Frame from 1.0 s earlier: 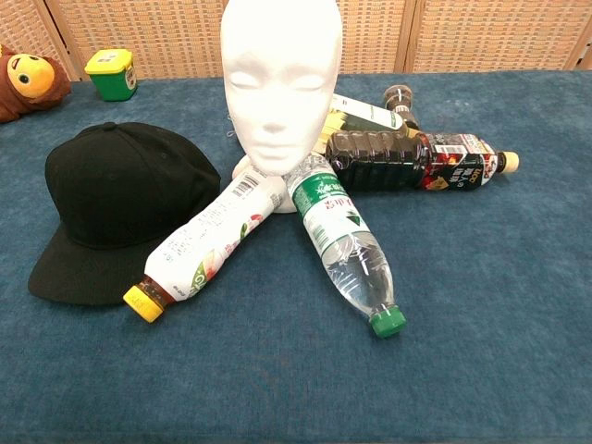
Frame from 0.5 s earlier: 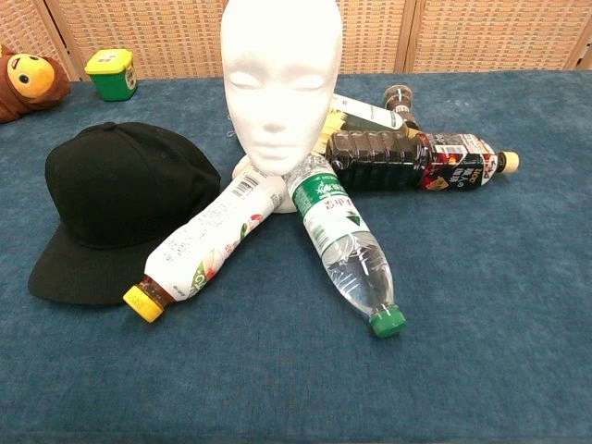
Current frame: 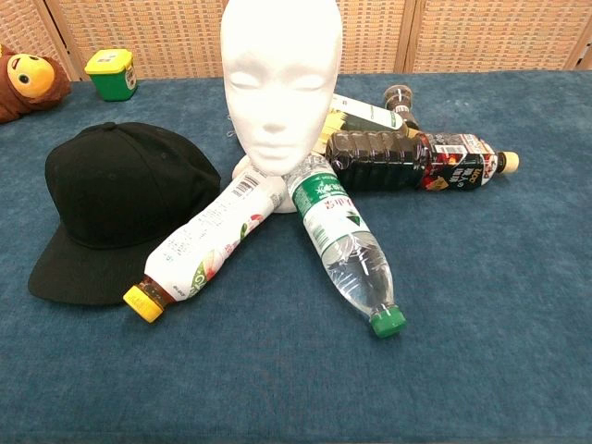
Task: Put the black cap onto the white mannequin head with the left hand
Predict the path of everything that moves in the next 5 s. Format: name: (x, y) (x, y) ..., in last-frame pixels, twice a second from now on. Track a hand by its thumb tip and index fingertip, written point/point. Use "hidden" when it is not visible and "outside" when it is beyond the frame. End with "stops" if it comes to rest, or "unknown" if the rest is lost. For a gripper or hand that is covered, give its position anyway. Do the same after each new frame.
black baseball cap: (125, 211) (125, 211) (125, 211) (125, 211) (125, 211) (125, 211) (134, 189) (155, 141) (158, 128) (135, 111) (122, 49)
left robot hand: outside outside (35, 284)/(0, 257) (50, 304)/(16, 279) (63, 308)/(30, 285) (74, 305)/(41, 283) (91, 272)/(59, 250) (106, 189)/(83, 166) (108, 152)/(113, 121) (96, 97)/(107, 78) (64, 29)/(76, 11)

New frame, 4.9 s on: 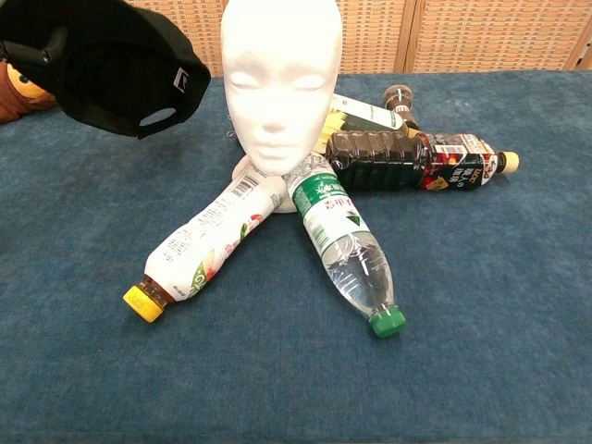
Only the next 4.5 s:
black baseball cap: (111, 61) (166, 3) hidden (276, 3) (268, 8) (258, 20) (256, 27) stops
left robot hand: (64, 29)/(76, 11) outside outside outside (218, 6)/(211, 0) (220, 33)/(210, 10) (203, 72)/(185, 3) (132, 84)/(147, 3) (54, 100)/(74, 24) outside

